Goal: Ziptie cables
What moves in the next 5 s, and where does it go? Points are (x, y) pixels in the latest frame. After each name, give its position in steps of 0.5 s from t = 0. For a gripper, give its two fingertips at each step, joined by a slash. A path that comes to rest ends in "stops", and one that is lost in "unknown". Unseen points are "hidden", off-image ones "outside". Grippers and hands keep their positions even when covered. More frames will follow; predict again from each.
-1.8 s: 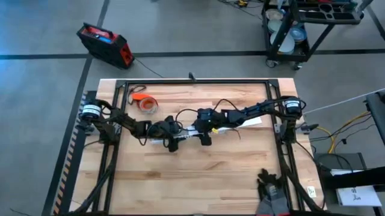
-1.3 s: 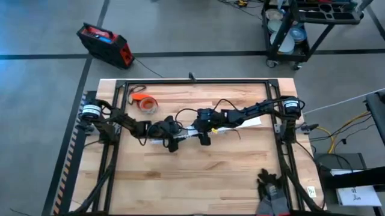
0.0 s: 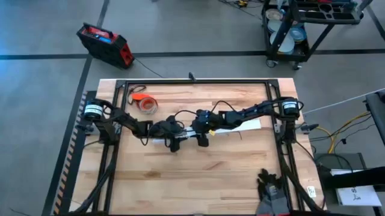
left gripper: (187, 139)/(185, 130) (187, 139)/(185, 130) (187, 138)/(185, 129) (188, 138)/(185, 129) (188, 138)/(186, 128) (182, 140)/(179, 126) (174, 141)/(171, 127) (168, 142)/(166, 128) (174, 140)/(172, 128) (178, 140)/(175, 130) (182, 141)/(179, 131)

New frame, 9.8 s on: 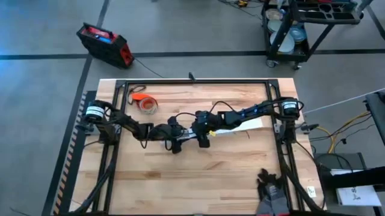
white cable duct cover: (225, 128) (223, 129) (223, 129) (222, 129) (222, 130) (223, 130) (223, 130) (221, 130) (220, 131) (219, 131) (217, 131)

